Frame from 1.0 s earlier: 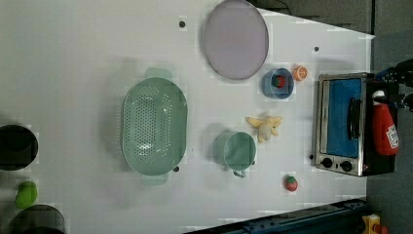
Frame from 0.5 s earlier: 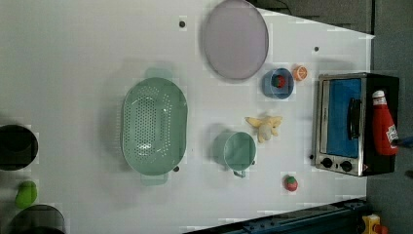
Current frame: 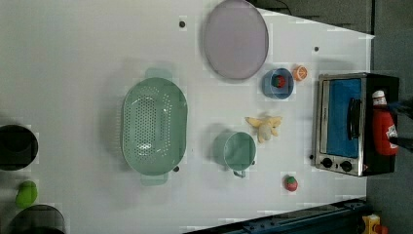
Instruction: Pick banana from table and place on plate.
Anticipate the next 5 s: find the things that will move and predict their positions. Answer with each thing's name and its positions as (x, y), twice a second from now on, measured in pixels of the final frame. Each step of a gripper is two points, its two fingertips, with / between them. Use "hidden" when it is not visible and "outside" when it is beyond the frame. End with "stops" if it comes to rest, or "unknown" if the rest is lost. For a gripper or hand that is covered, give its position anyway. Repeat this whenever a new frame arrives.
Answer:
peeled yellow toy banana: (265, 127) (265, 127) (265, 127) (264, 127) (262, 127) (271, 121) (310, 125) (322, 99) (316, 53) (263, 53) (250, 46)
black robot gripper: (373, 107)/(389, 140) (290, 116)/(306, 138) (272, 116)/(288, 136) (263, 115)/(276, 133) (254, 122)/(267, 133) (265, 121)/(278, 129) (302, 126)/(319, 134) (314, 100)/(332, 108) (308, 54)/(328, 61) (257, 55)/(273, 59) (243, 43)/(258, 55)

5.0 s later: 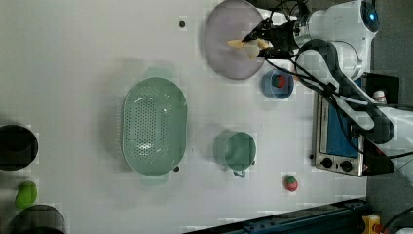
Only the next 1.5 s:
black robot gripper: (242, 41)/(257, 55) (247, 34)/(265, 56) (303, 55)/(321, 80) (394, 81)/(403, 115)

